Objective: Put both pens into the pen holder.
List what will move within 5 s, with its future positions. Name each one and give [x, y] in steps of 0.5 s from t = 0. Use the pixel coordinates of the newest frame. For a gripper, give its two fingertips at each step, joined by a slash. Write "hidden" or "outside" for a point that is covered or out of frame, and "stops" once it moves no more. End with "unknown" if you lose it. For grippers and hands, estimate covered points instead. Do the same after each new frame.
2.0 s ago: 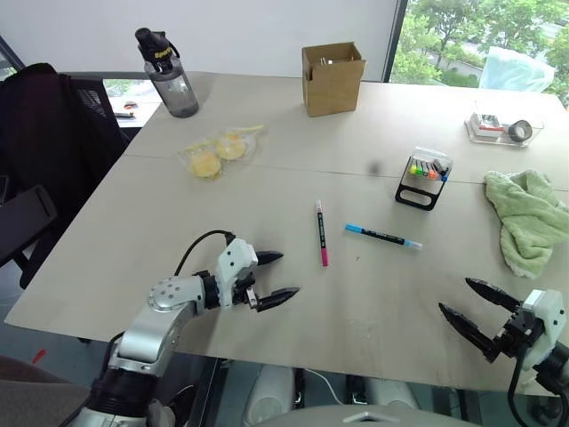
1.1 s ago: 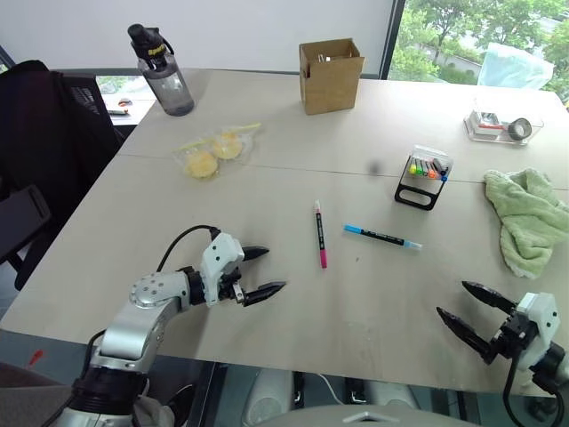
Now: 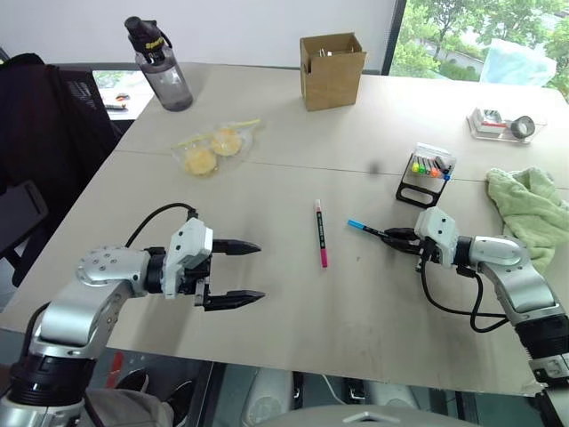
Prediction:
black pen with blue cap: [383, 235] [372, 217] [345, 225] [317, 234] [325, 231] [351, 201] [363, 186] [361, 186] [342, 189] [322, 192] [316, 192]
left gripper: [261, 249]/[265, 294] [287, 202]/[305, 222] [305, 185]/[317, 196] [323, 169]/[328, 170] [331, 176]/[333, 179] [264, 208]/[267, 211] [269, 218]/[272, 221] [266, 212]/[269, 214] [266, 183]/[269, 184] [266, 154]/[269, 153] [273, 149]/[277, 149]
right gripper: [384, 231]/[380, 238] [373, 214]/[370, 222] [356, 201]/[345, 221] [338, 187]/[319, 219] [351, 209]/[339, 245] [352, 199]/[333, 234] [358, 186]/[341, 215] [352, 177]/[339, 191] [333, 181]/[325, 191] [315, 184]/[310, 190] [310, 184]/[305, 190]

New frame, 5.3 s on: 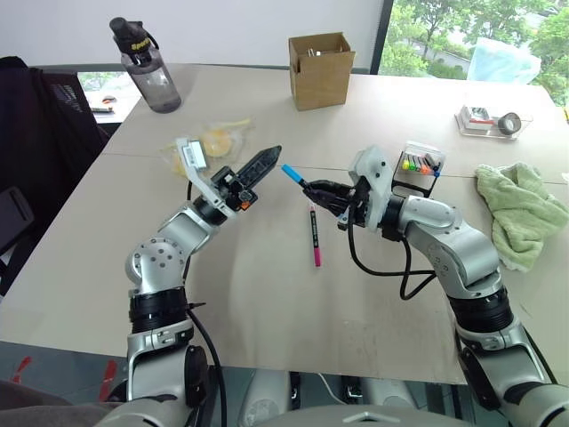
black pen with blue cap: [312, 191] [308, 186] [309, 187] [316, 191] [321, 194] [329, 194] [334, 190] [385, 180] [403, 176] [409, 174] [410, 172]
left gripper: [277, 147]/[282, 146] [294, 159]/[298, 159] [309, 171]/[312, 172] [317, 174]/[320, 177] [325, 177]/[328, 183] [332, 175]/[335, 182] [326, 165]/[337, 185] [325, 160]/[336, 180] [326, 161]/[338, 181] [328, 163]/[340, 183] [328, 166]/[340, 187]
right gripper: [307, 183]/[302, 190] [303, 179]/[299, 187] [305, 179]/[301, 187] [314, 181]/[309, 192] [326, 186]/[316, 203] [327, 180]/[315, 207] [329, 186]/[320, 202] [373, 159]/[363, 169] [398, 146]/[381, 158] [417, 139]/[391, 154] [439, 130]/[394, 154]

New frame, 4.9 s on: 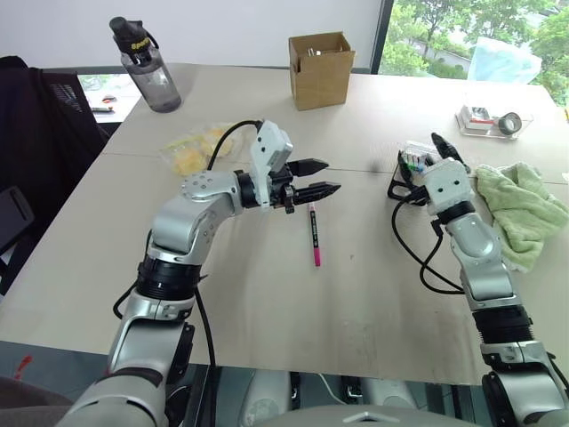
black pen with pink cap: [320, 233] [320, 233] [320, 233] [320, 233] [320, 233] [321, 232] [328, 232] [333, 233] [329, 233] [320, 232] [315, 233]
left gripper: [329, 165]/[341, 185] [320, 182]/[334, 199] [310, 201]/[327, 212] [298, 216]/[324, 221] [299, 224]/[325, 228] [296, 224]/[307, 225] [299, 212]/[320, 211] [307, 213]/[337, 214] [315, 227]/[341, 230] [316, 224]/[331, 227] [318, 221]/[324, 224]
right gripper: [432, 133]/[399, 151] [413, 169]/[376, 197] [394, 215]/[366, 247] [429, 246]/[403, 279] [420, 255]/[397, 292] [409, 241]/[387, 279] [404, 236]/[382, 273] [404, 236]/[382, 273] [410, 241]/[388, 278] [416, 243]/[393, 281] [416, 241]/[393, 278]

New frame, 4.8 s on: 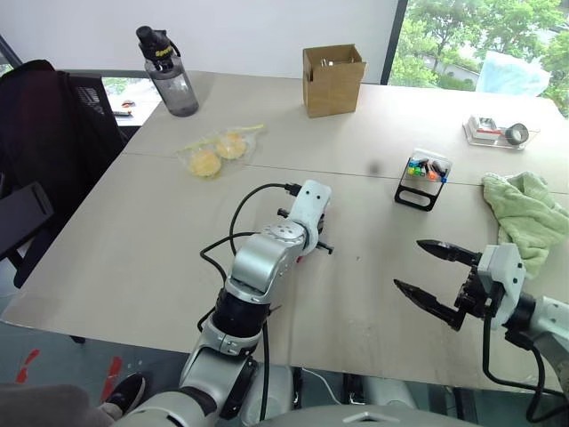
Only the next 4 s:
black pen with pink cap: [314, 232] [316, 235] [364, 238] [374, 243] [396, 203] [428, 163] [432, 166] [427, 170] [424, 172]
left gripper: [317, 222]/[323, 224] [321, 220]/[326, 223] [373, 223]/[378, 229] [383, 232]/[387, 237] [368, 201]/[388, 220] [358, 182]/[383, 204] [355, 176]/[383, 199] [353, 171]/[381, 194] [357, 166]/[385, 189]
right gripper: [416, 241]/[394, 279] [416, 240]/[393, 276] [398, 213]/[379, 220] [383, 216]/[375, 218] [412, 178]/[406, 181] [439, 135]/[430, 139] [431, 134]/[419, 141] [428, 139]/[411, 149] [443, 134]/[401, 157]

